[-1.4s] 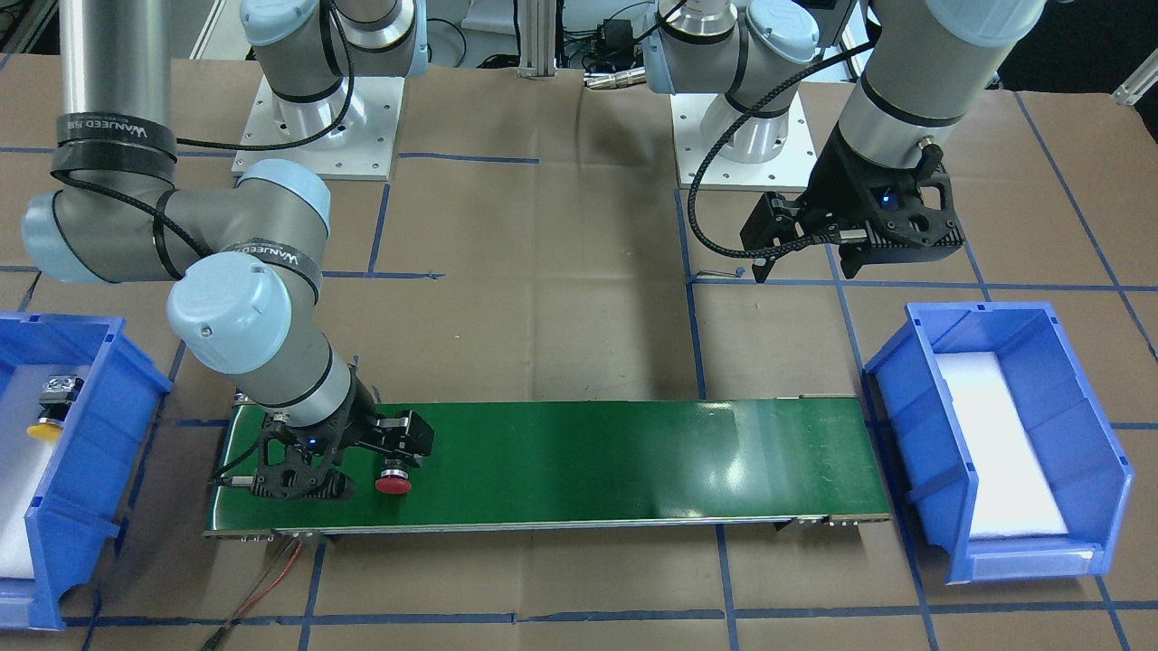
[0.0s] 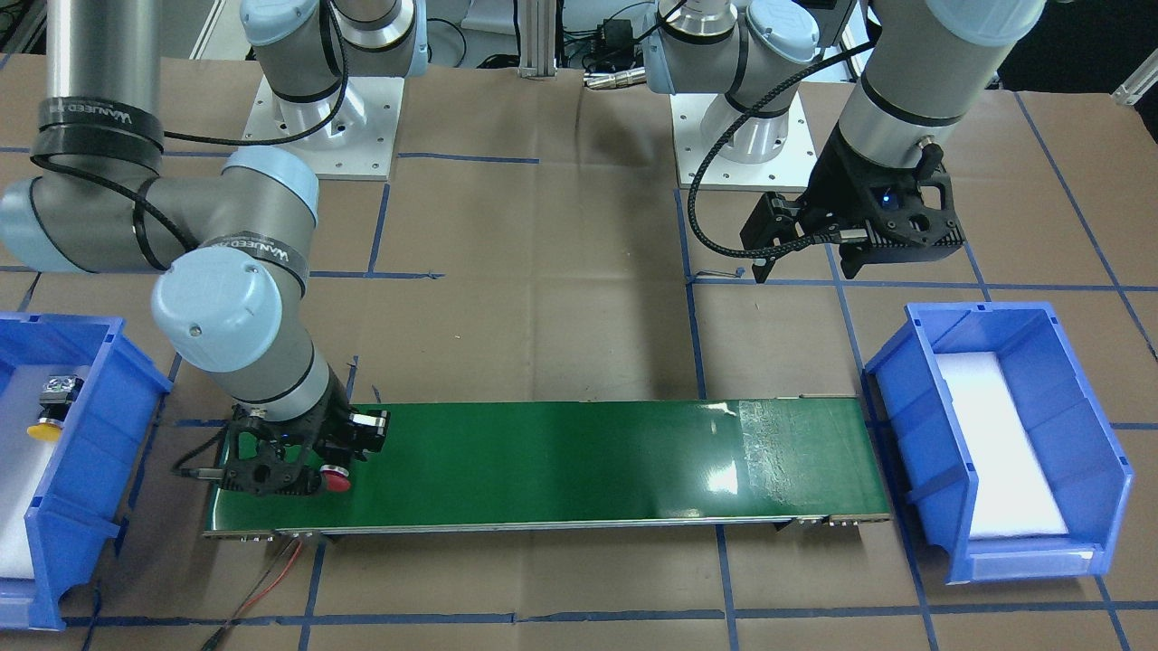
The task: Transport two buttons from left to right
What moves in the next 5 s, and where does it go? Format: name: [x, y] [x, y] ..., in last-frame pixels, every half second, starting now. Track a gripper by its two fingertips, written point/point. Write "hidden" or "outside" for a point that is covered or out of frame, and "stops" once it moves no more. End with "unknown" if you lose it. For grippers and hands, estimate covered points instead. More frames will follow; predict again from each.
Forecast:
red push button: [337, 472] hidden hidden hidden hidden hidden [22, 488] stops
robot's right gripper: [365, 449]/[330, 447] [193, 417]/[152, 412] outside outside [12, 481]/outside [36, 479]/outside [55, 479]/outside [48, 475]/outside outside [75, 358]/outside [273, 253]/[180, 237]

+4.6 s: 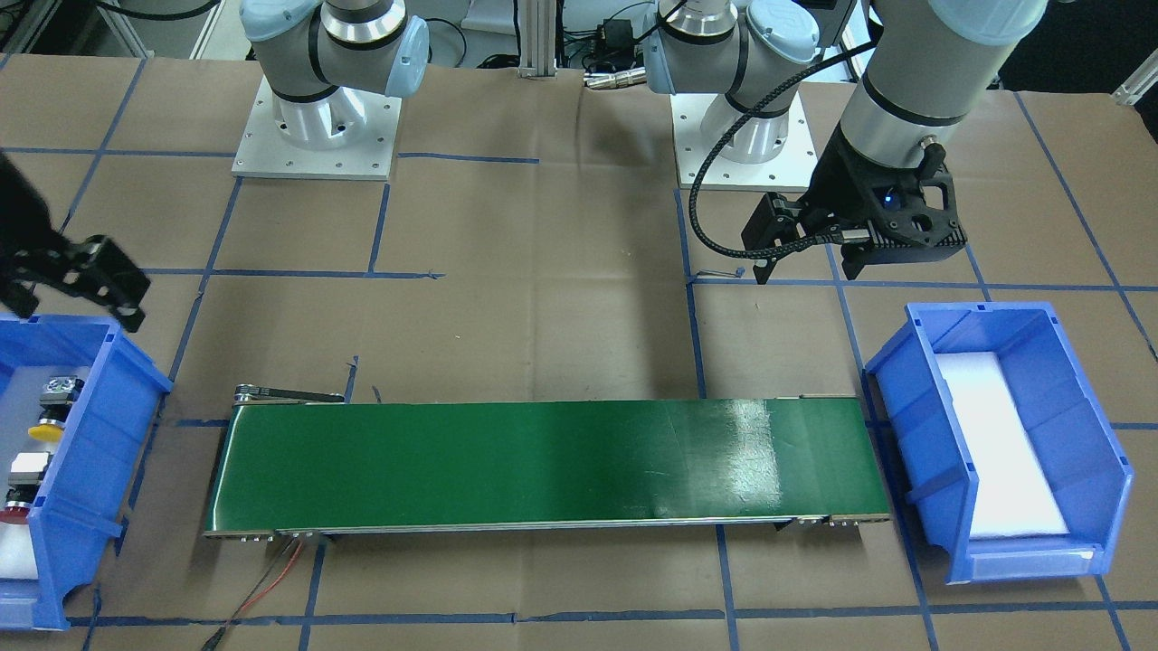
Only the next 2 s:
robot's right gripper: [126, 328]/[27, 315] [300, 240]/[207, 225] [322, 230]/[232, 216] stops

